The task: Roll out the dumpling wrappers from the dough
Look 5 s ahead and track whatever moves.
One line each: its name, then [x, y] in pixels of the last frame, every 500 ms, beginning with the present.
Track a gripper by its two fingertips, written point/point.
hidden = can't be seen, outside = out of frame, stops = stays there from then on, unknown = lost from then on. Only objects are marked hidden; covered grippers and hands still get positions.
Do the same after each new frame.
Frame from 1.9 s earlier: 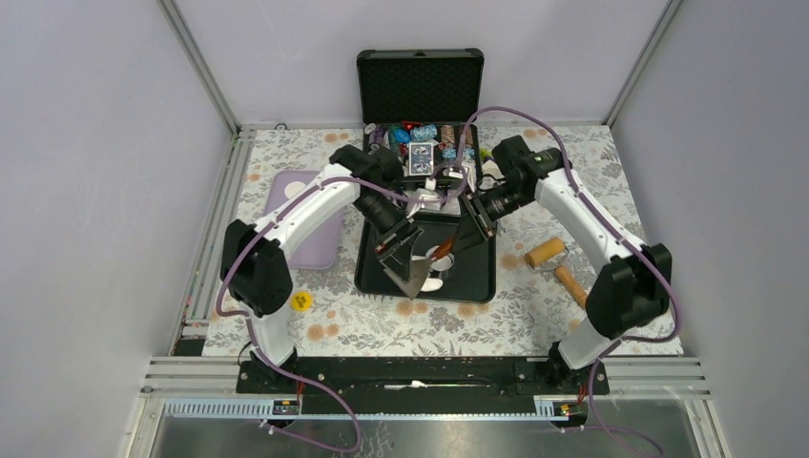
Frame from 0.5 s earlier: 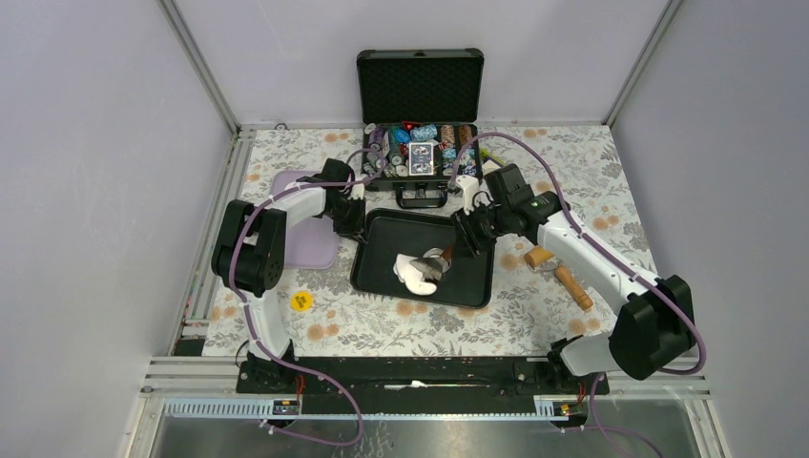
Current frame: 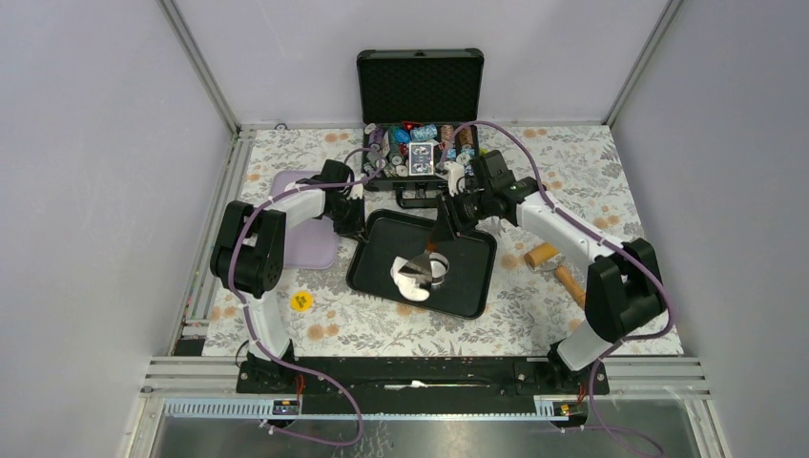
black baking tray: [421, 263] [421, 264] [424, 259] [427, 255] [430, 254] [431, 255] [434, 255] [438, 252] [443, 248] stops
metal scraper with wooden handle: [423, 256] [408, 253] [401, 250] [421, 225] [429, 211] [412, 219] [419, 227] [419, 227] [404, 245] [406, 245] [447, 242]
white dough scrap: [410, 278] [407, 283] [413, 277] [419, 275] [421, 275] stops
metal ring cutter: [434, 267] [434, 268] [438, 262] [441, 259] [442, 258] [443, 258] [446, 257] [449, 254] [454, 248] stops
round dough wrapper: [434, 271] [434, 272] [438, 266] [441, 263] [442, 262] [443, 262] [446, 261] [449, 258] [454, 252] stops
robot's left gripper: [367, 241]/[368, 241] [367, 241]/[368, 241] [368, 240]/[369, 240] [369, 245]/[371, 245] [364, 217]/[385, 213] [369, 225]/[380, 222] [374, 227]/[375, 226] stops
robot's right gripper: [430, 241]/[435, 237] [416, 233]/[421, 231] [402, 237]/[406, 236] [455, 193]/[461, 189] [434, 186]/[441, 183] [419, 204]/[426, 200] [422, 211]/[429, 207] [427, 211]/[433, 208] [418, 228]/[423, 227] [405, 209]/[410, 207] [454, 222]/[458, 216]

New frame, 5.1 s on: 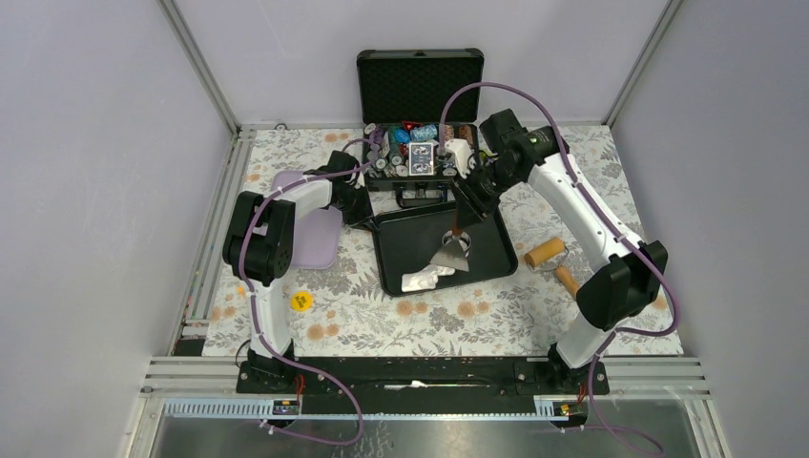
metal scraper with wooden handle: [453, 242] [444, 242] [418, 229] [417, 202] [494, 180] [527, 176] [544, 174] [539, 176] [534, 177] stops
white dough scrap: [426, 276] [418, 269] [407, 258] stops
metal ring cutter: [455, 247] [457, 246] [459, 245] [459, 245] [459, 245] [459, 245] [450, 241] [430, 232] [410, 222] [396, 221] [393, 228]
robot's left gripper: [377, 229]/[379, 229] [377, 229]/[379, 229] [380, 229]/[381, 229] [380, 229]/[382, 229] [364, 216]/[391, 209] [437, 211]/[460, 215] [434, 236]/[448, 237] [441, 239]/[441, 239] [399, 205]/[400, 205] [384, 218]/[385, 218] [365, 225]/[387, 228]
robot's right gripper: [457, 226]/[462, 220] [450, 237]/[454, 230] [422, 217]/[427, 211] [420, 189]/[427, 183] [506, 173]/[515, 170] [551, 171]/[560, 172] [560, 168]/[569, 169] [557, 170]/[566, 171] [552, 171]/[559, 173] stops

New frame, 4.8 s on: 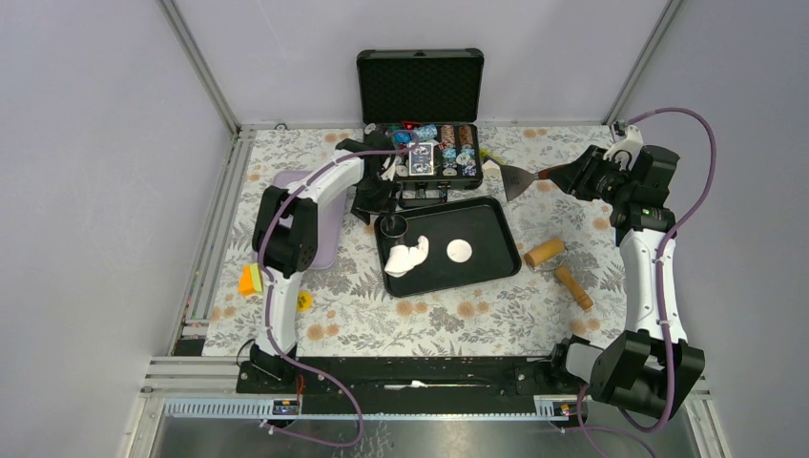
black baking tray: [447, 247] [447, 247] [447, 247] [437, 260] [433, 266] [432, 268] stops
metal scraper with wooden handle: [530, 178] [525, 175] [513, 180] [494, 207] [477, 238] [470, 248] [465, 251] [462, 252] [462, 246] [463, 252] [458, 262]
round dough wrapper: [459, 251] [459, 251] [459, 251] [448, 267] [443, 276] [442, 279] [441, 282] stops
robot's left gripper: [371, 224]/[391, 227] [359, 235]/[379, 236] [369, 245]/[383, 245] [378, 237]/[380, 237] stops
robot's right gripper: [550, 172]/[557, 173] [548, 167]/[555, 169] [538, 169]/[544, 170] [511, 191]/[516, 190] [495, 217]/[499, 217] [481, 218]/[486, 219] [477, 223]/[481, 224] [473, 226]/[477, 227] [471, 217]/[474, 218] [474, 221]/[479, 221] [466, 236]/[469, 237]

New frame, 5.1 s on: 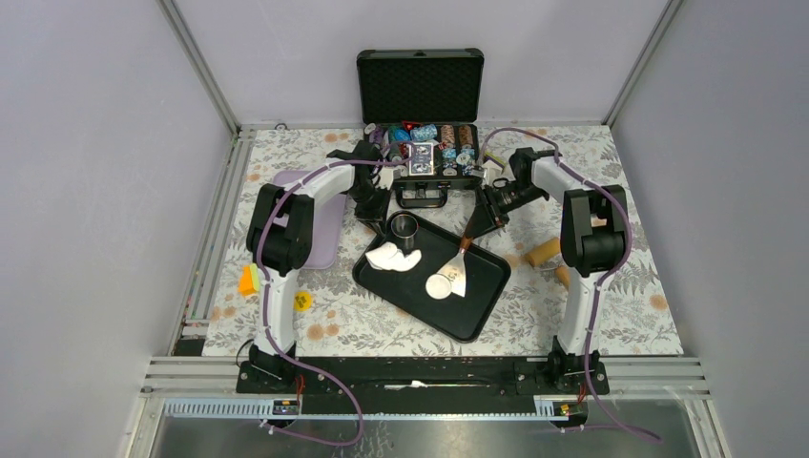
metal scraper with wooden handle: [456, 264] [456, 260] [454, 248] [421, 228] [368, 210] [318, 210] [285, 230] [282, 231] [293, 226] [304, 225] [315, 209]
metal ring cutter: [403, 229] [403, 228] [413, 231] [420, 234] stops
round dough wrapper: [439, 286] [437, 284] [432, 270] [399, 249] [346, 228] [297, 226] [266, 248] [262, 246] [271, 240] [279, 241] [279, 242]
robot's left gripper: [384, 234]/[385, 234] [385, 234]/[386, 234] [383, 233]/[388, 234] [359, 210]/[385, 212] [259, 201]/[288, 193] [247, 231]/[277, 221] [238, 235]/[265, 220] stops
robot's right gripper: [466, 236]/[469, 237] [468, 232]/[471, 233] [467, 223]/[468, 225] [453, 190]/[456, 192] [382, 158]/[386, 159] [332, 180]/[337, 181] [299, 212]/[303, 213] [294, 203]/[298, 204] [308, 203]/[313, 204] [313, 200]/[319, 199] [316, 184]/[323, 181]

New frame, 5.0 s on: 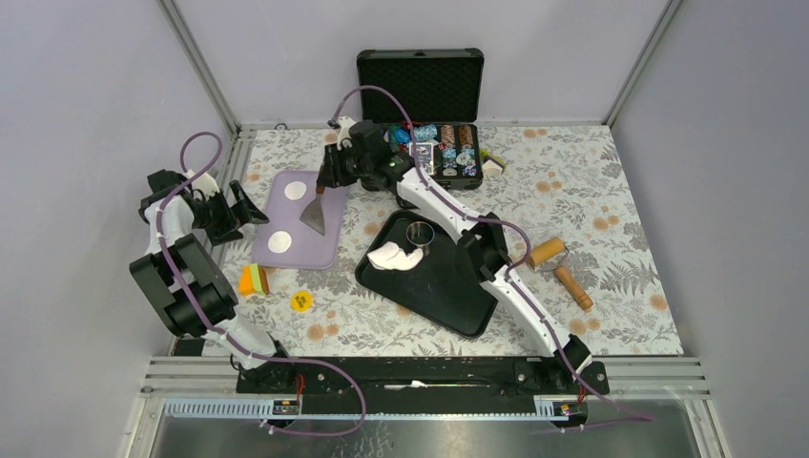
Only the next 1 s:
metal scraper with wooden handle: [316, 207] [408, 200] [507, 252]
robot's left gripper: [243, 235]/[267, 219] [252, 225]/[280, 215] [314, 220]/[343, 225]
robot's right gripper: [318, 182]/[324, 180] [413, 129]/[418, 129] [528, 235]/[532, 241]

